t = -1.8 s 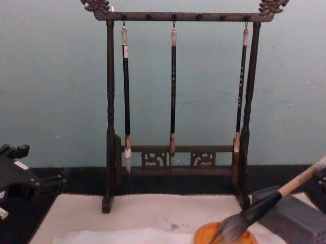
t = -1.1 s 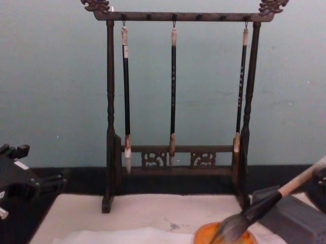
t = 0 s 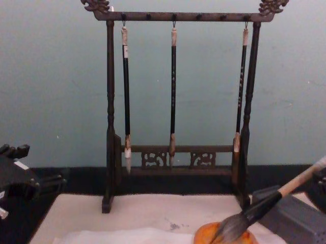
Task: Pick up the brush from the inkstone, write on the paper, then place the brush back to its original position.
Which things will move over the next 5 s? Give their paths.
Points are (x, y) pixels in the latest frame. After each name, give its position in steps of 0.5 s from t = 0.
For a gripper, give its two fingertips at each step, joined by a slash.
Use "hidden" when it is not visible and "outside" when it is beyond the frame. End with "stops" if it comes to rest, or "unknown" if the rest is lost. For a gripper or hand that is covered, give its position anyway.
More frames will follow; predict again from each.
right gripper: (316, 172)/(325, 162) (315, 173)/(325, 164) (313, 173)/(325, 167) (307, 167)/(325, 175) (302, 161)/(325, 182) (294, 157)/(319, 182) (287, 152)/(312, 183) (285, 153)/(307, 185) (283, 153)/(304, 184) (280, 153)/(302, 184) (282, 156)/(300, 181)

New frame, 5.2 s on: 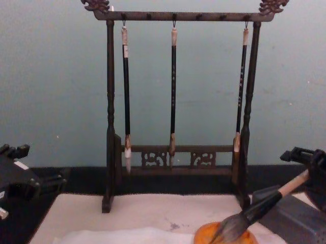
large calligraphy brush with wooden handle: (269, 200) (269, 200) (268, 198) (266, 186) (261, 160) (256, 134) (247, 128) (239, 134) (231, 157) (220, 177) (211, 187)
right gripper: (282, 157)/(299, 180) (287, 163)/(295, 174) (288, 163)/(293, 170) (283, 146)/(289, 152) (273, 113)/(279, 116) (263, 79)/(270, 80) (242, 73)/(251, 72) (231, 74)/(240, 70) (219, 93)/(228, 87) (205, 112)/(213, 103) (194, 124)/(202, 114)

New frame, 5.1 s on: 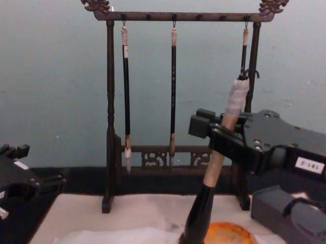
large calligraphy brush with wooden handle: (209, 189) (203, 194) (201, 198) (201, 205) (204, 214) (207, 219) (215, 196) (232, 150) (251, 137) (266, 148) (275, 162)
right gripper: (192, 126)/(200, 116) (186, 133)/(194, 123) (183, 138)/(191, 128) (183, 145)/(191, 134) (185, 153)/(193, 141) (187, 156)/(194, 143) (197, 130)/(205, 118) (224, 84)/(232, 79) (253, 78)/(260, 79) (281, 99)/(285, 105) (294, 117)/(298, 125)

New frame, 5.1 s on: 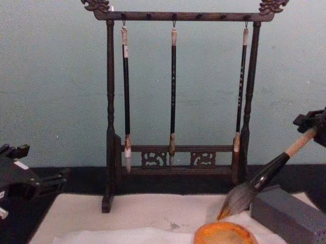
large calligraphy brush with wooden handle: (277, 165) (273, 178) (270, 188) (269, 192) (269, 195) (269, 198) (270, 198) (271, 201) stops
right gripper: (295, 121)/(300, 129) (292, 137)/(297, 145) (289, 148)/(294, 155) (289, 153)/(294, 160) (289, 157)/(295, 165) (290, 162)/(295, 169) (291, 163)/(296, 171) (286, 158)/(303, 180) (292, 157)/(311, 183) (298, 156)/(318, 185) (298, 155)/(322, 181)

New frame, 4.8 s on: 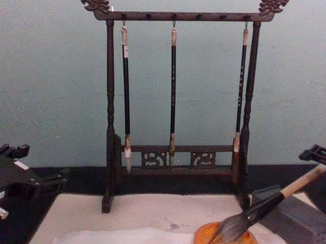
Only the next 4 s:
right gripper: (301, 156)/(323, 187) (293, 154)/(321, 172) (285, 152)/(319, 157) (271, 161)/(311, 151) stops

